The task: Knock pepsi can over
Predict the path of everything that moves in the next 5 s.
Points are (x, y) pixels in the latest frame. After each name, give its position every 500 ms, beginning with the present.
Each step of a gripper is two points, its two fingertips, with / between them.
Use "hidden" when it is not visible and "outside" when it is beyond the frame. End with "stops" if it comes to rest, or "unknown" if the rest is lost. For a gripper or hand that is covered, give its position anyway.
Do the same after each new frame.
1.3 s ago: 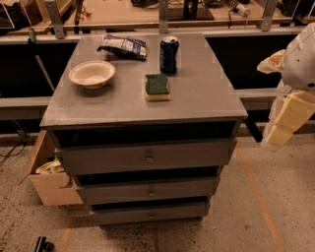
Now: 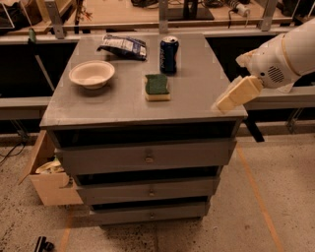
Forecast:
blue pepsi can: (169, 56) (169, 56) (169, 56) (169, 56) (169, 56) (169, 56) (169, 56) (167, 54) (168, 50) (175, 54) (182, 59)
robot gripper: (215, 109)/(237, 60) (206, 101)/(235, 58) (204, 95)/(237, 53) (191, 86)/(222, 50) (177, 77)/(206, 47) (166, 70)/(193, 44) (157, 66)/(180, 43) (157, 59)/(174, 41) (159, 54)/(171, 34) (166, 60)/(174, 38) (174, 67)/(179, 44)

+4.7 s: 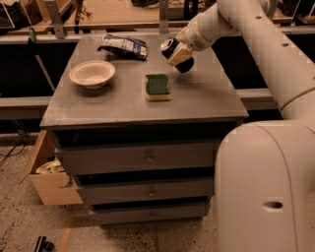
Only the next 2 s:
blue pepsi can: (177, 55) (181, 61) (180, 67) (180, 69) (182, 72)
robot gripper: (169, 62)/(175, 39) (173, 70)/(178, 47) (170, 77)/(175, 55) (170, 79)/(175, 54) (170, 82)/(176, 50)

